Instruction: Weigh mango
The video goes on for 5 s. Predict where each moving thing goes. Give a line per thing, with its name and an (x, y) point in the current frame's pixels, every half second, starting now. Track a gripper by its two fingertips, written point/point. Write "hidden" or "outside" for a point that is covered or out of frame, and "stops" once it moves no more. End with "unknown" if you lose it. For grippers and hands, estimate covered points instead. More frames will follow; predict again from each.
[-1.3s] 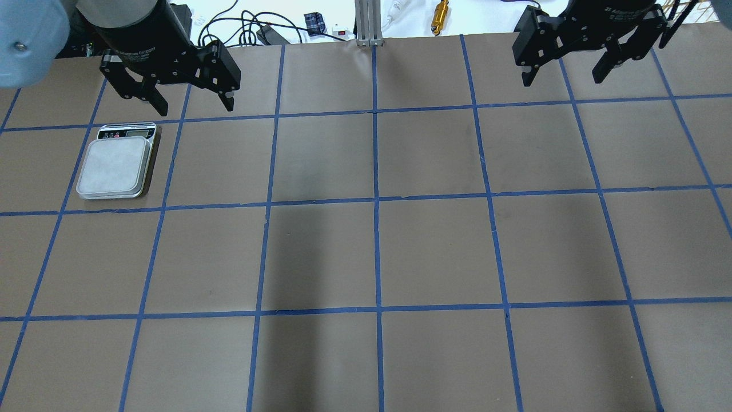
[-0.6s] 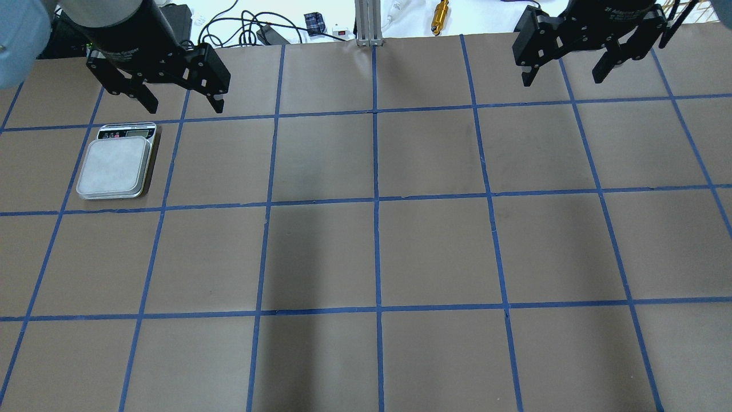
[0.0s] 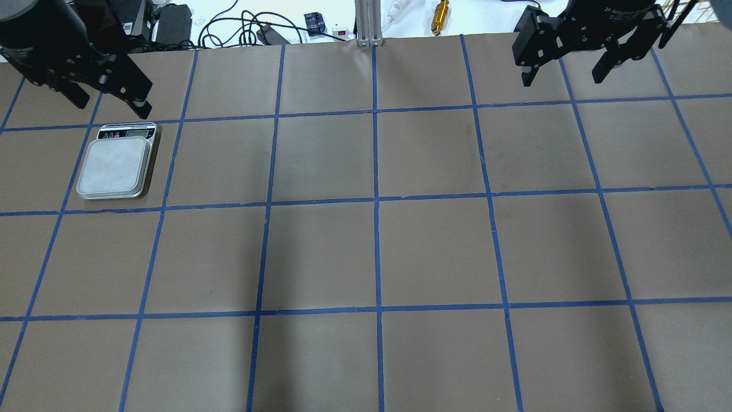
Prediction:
left gripper: (82, 108)/(145, 117) outside outside outside outside outside outside outside outside outside (48, 177)/(46, 144)

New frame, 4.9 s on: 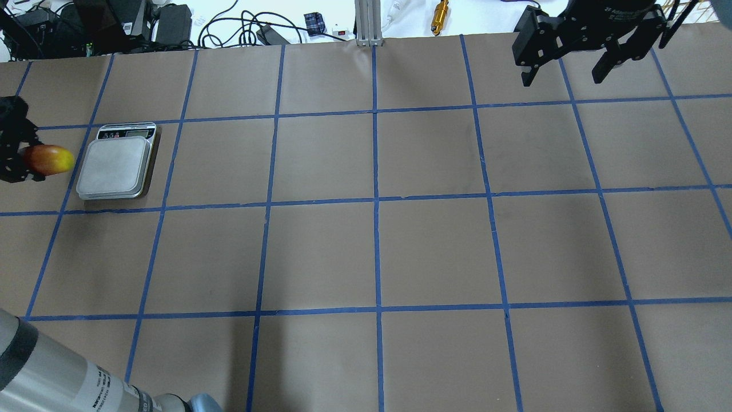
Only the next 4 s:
red-yellow mango: (47, 159) (88, 155) (99, 154) stops
left gripper: (42, 177)/(40, 144) (85, 172)/(84, 141) (95, 172)/(94, 140) (89, 171)/(89, 137) (69, 168)/(71, 132) (49, 166)/(53, 127) (57, 156)/(63, 135) (88, 138)/(96, 140) (156, 126)/(208, 128)

